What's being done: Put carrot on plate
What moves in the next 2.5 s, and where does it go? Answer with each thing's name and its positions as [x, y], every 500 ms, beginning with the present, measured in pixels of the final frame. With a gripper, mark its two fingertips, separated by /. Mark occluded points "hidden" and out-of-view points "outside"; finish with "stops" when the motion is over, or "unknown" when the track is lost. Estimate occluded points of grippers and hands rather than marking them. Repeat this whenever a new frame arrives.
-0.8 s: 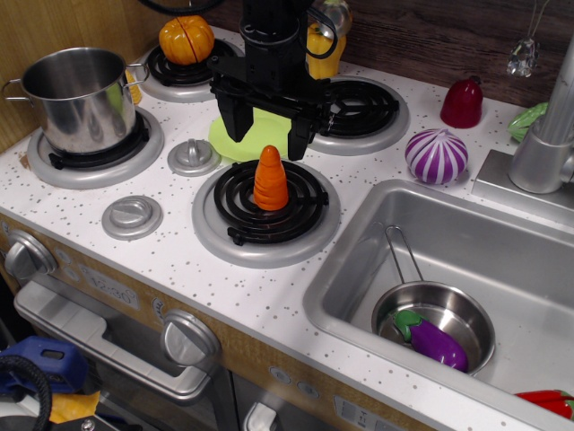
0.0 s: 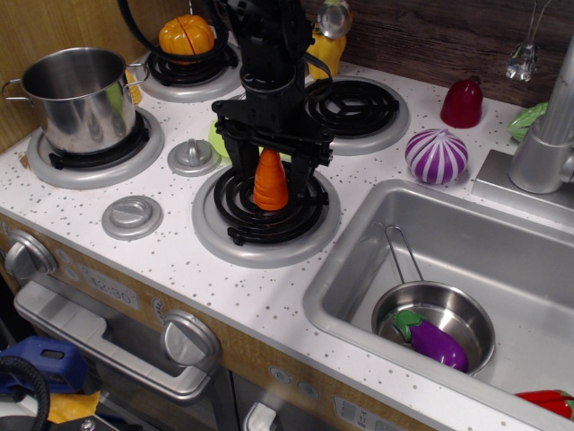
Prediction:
orange toy carrot: [270, 181] [268, 172] [256, 110] [246, 101] [250, 114] [252, 124]
black robot gripper: [246, 181]/[298, 197] [249, 167]/[282, 179] [237, 102]/[270, 118] [228, 94]/[257, 109] [229, 102]/[262, 118] [231, 108]/[265, 125]

